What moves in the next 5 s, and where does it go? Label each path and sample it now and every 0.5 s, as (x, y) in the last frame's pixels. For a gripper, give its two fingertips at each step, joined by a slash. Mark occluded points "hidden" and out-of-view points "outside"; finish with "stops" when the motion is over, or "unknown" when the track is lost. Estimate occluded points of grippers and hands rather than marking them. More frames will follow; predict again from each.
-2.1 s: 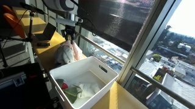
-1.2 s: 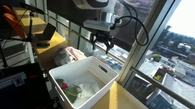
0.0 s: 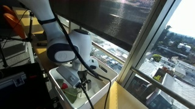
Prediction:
white cloth: (87, 90) (87, 90) (87, 92) (87, 93) (90, 87) (92, 67) (82, 40) (70, 40) (65, 43) (69, 50) (69, 56)
red plush radish with green leaves: (67, 90) (67, 91) (68, 91) (69, 91) (71, 92) stops
pink cloth: hidden hidden hidden hidden (74, 54) (74, 54) (74, 54) (74, 54) (74, 54) (75, 56) (76, 58)
gripper: (85, 91)/(76, 83) (82, 96)/(73, 87) (81, 100)/(74, 92) (81, 96)/(78, 94) (85, 92)/(84, 90) (90, 68)/(89, 67) (80, 37)/(78, 37) (62, 35)/(60, 35) (61, 40)/(60, 40) (71, 52)/(70, 52) (72, 62)/(71, 62)

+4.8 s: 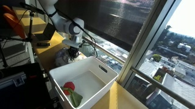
red plush radish with green leaves: (71, 93) (71, 93) (71, 93) (71, 93) (71, 93) (71, 93) (71, 94) (72, 96) (75, 93) (79, 78) (79, 58)
gripper: (73, 61)/(72, 61) (72, 61)/(69, 60) (83, 55)/(73, 52) (91, 67)/(80, 61) (80, 73)/(70, 66) (75, 84)/(65, 76) (74, 89)/(66, 80) (75, 96)/(68, 88) (77, 92)/(73, 89) (81, 76)/(81, 76) (82, 54)/(82, 54)

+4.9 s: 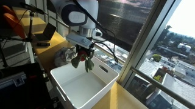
white cloth: (70, 54) (70, 54) (71, 55) (72, 56) (72, 57) (68, 58) (69, 58) (71, 57) stops
red plush radish with green leaves: (82, 60) (71, 51) (71, 50) (72, 49) (75, 53) (73, 54) (65, 58) (52, 68) (47, 74) stops
gripper: (84, 59)/(84, 59) (72, 49)/(72, 49) (68, 46)/(68, 46) (72, 49)/(72, 49) (76, 55)/(76, 55) (73, 57)/(73, 57) (71, 52)/(66, 50) (69, 46)/(59, 42) (69, 45)/(59, 42) (69, 43)/(59, 39) (69, 43)/(59, 40)

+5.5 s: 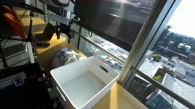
blue checkered cloth: (63, 53) (63, 53) (63, 53) (63, 53) (61, 54) (59, 55) stops
gripper: (69, 43)/(59, 40) (69, 43)/(59, 40) (64, 43)/(54, 44) (66, 48)/(57, 49) (63, 58)/(54, 58) (60, 59)/(54, 59) (53, 54)/(52, 54) (51, 38)/(51, 38) (52, 26)/(51, 26) (57, 39)/(51, 40) (63, 53)/(54, 54)

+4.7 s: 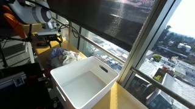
white cloth: (71, 57) (71, 57) (69, 56) (68, 55) (67, 55) (67, 54) (68, 55) (68, 57) (67, 57) stops
blue checkered cloth: (58, 54) (58, 55) (58, 55) (58, 54) (58, 50) (58, 44) (58, 30) (58, 19) (65, 36) (73, 54) (81, 65)
pink cloth: hidden hidden hidden (73, 60) (73, 60) (72, 60) (68, 62) (66, 64) hidden hidden (65, 64)
grey cloth: (57, 63) (57, 63) (56, 62) (56, 61) (57, 60) (57, 59) (59, 59) (57, 60) stops
gripper: (61, 46)/(52, 47) (64, 57)/(55, 57) (64, 59)/(57, 59) (59, 57)/(57, 57) (57, 53)/(57, 53) (58, 39)/(58, 39) (58, 21)/(58, 21) outside (64, 13)/(64, 13) (77, 41)/(77, 41) (86, 54)/(86, 54)

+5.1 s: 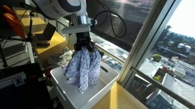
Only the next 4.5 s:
blue checkered cloth: (83, 68) (84, 76) (85, 81) (84, 82) stops
pink cloth: (65, 64) (65, 64) (65, 64) (65, 64) (65, 64) (65, 64) (65, 64) hidden hidden (72, 61)
gripper: (87, 57)/(87, 57) (89, 63)/(87, 63) (89, 64)/(84, 64) (89, 64)/(83, 63) (84, 51)/(74, 51) (81, 52)/(72, 51) (75, 64)/(67, 62) (72, 63)/(67, 62) (72, 63)/(69, 62) (71, 60)/(70, 60)

